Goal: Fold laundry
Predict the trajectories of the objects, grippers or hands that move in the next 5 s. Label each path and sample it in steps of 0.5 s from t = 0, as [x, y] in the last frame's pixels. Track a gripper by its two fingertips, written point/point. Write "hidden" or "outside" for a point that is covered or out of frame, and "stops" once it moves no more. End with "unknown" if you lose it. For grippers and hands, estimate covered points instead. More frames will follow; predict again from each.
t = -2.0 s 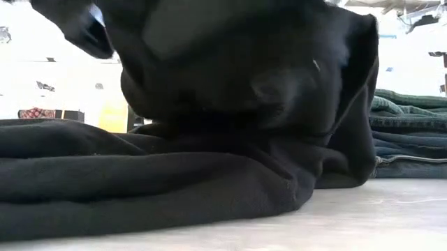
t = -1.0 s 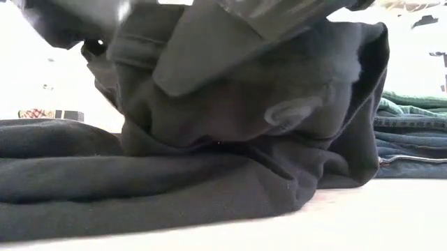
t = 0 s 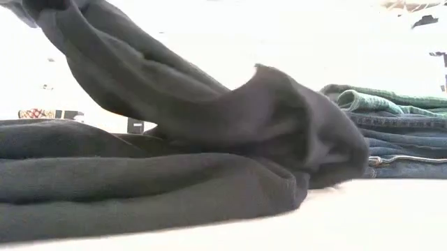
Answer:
black T-shirt: [164, 146] [152, 143] [146, 145] [143, 152] [143, 152] [142, 152] [141, 152] [140, 152] [140, 152] [154, 152] [168, 148]
robot's right gripper: outside [254, 10]/[244, 27] [210, 79]/[201, 78] [213, 124]/[197, 115] [217, 153]/[203, 146] [235, 96]/[235, 96] [221, 126]/[210, 115] [229, 153]/[211, 141] [237, 147]/[236, 147] [268, 52]/[268, 52] [286, 62]/[285, 62]

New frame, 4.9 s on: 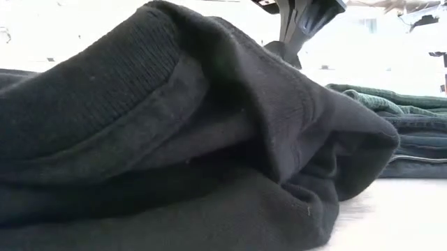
black T-shirt: [168, 148] [168, 148] [168, 148] [171, 128] [175, 108] [241, 59] [166, 87] [124, 142] [115, 171] stops
robot's right gripper: [286, 59]/[286, 59] [284, 63]/[283, 63] [282, 66]/[282, 66] [290, 65]/[289, 65] outside outside outside outside [230, 70]/[225, 68] [210, 68]/[197, 62] [202, 108]/[195, 96]

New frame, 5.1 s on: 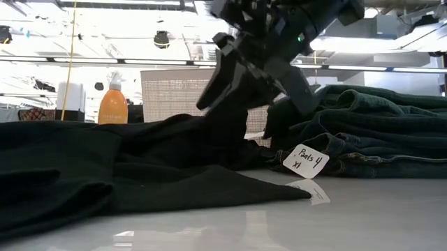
black T-shirt: [115, 171] [117, 171] [119, 172] [119, 172] [119, 172] [119, 172] [119, 172] [119, 172] [119, 172] [111, 166] [104, 159]
robot's left gripper: outside outside [57, 75]/[12, 51] [123, 98]/[95, 99] [147, 126]/[143, 127] [143, 148]/[143, 151] [132, 78]/[131, 78] [58, 111]/outside [87, 150]/[19, 161] [73, 183]/outside [25, 121]/[25, 121]
robot's right gripper: [205, 115]/[197, 103] [191, 145]/[187, 129] [182, 96]/[182, 94] [190, 108]/[190, 101] [211, 119]/[209, 110] [230, 129]/[227, 120] [249, 137]/[245, 130] [245, 156]/[241, 147] [235, 157]/[232, 148] [234, 157]/[231, 149] [238, 139]/[233, 132]

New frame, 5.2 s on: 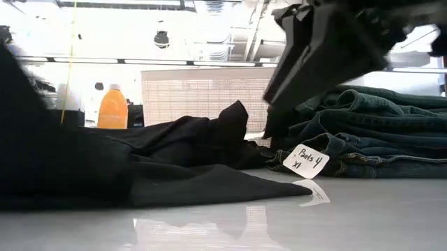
black T-shirt: [101, 157] [100, 148] [98, 139] [105, 131] [116, 124] [145, 123] [177, 124] [202, 127] [200, 132] [199, 136] [199, 136]
robot's right gripper: [271, 108]/[262, 102] [231, 90]/[228, 78] [162, 72]/[174, 71] [154, 113]/[171, 104] [183, 45]/[183, 44] outside outside [329, 27]/[328, 28] [351, 5]/[348, 11] [441, 7]/[418, 35] outside/[446, 70]

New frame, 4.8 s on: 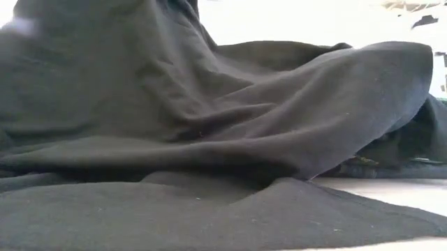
black T-shirt: [199, 136] [199, 136] [199, 137] [198, 135] [196, 126] [190, 122] [217, 125] [215, 139] [219, 129] [246, 143] [258, 157]
robot's right gripper: outside [411, 75]/[417, 77] [378, 89]/[396, 87] [416, 85]/[419, 85] [406, 1]/[406, 1] outside outside outside [317, 25]/[317, 25] [412, 1]/[412, 1] outside

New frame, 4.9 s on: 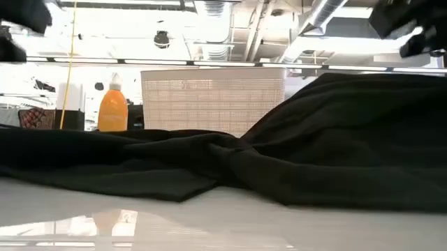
black T-shirt: [258, 157] [258, 157] [258, 157] [258, 159] [241, 171] [241, 171] [227, 167] [227, 174] stops
robot's left gripper: outside outside [9, 109]/outside outside outside outside outside outside outside outside outside
robot's right gripper: outside outside outside outside outside [384, 163]/[364, 159] outside outside outside outside outside

